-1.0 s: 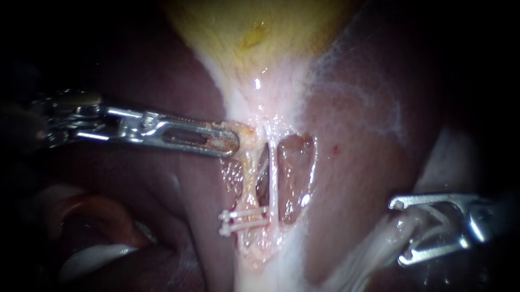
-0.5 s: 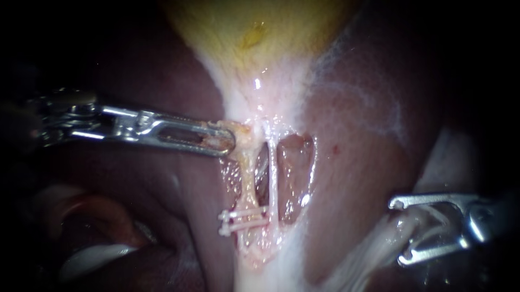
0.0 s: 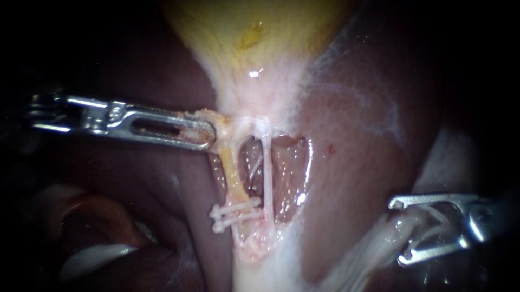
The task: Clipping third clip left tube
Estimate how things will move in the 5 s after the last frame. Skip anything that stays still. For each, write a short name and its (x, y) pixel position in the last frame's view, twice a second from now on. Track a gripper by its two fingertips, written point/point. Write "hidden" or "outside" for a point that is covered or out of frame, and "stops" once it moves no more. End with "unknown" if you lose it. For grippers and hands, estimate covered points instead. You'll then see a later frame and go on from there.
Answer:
white surgical clip: (424, 228) (410, 221) (355, 199) (300, 177) (283, 179) (261, 187) (244, 188) (229, 180) (226, 168) stops
right gripper: (391, 204)/(400, 260) (378, 195)/(385, 252) (326, 178)/(330, 228) (275, 160)/(275, 204) (258, 163)/(253, 205) (240, 170)/(234, 210) (224, 174)/(218, 212) (207, 168)/(205, 201) (204, 157)/(200, 186) (201, 157)/(199, 185) (198, 157)/(197, 185)

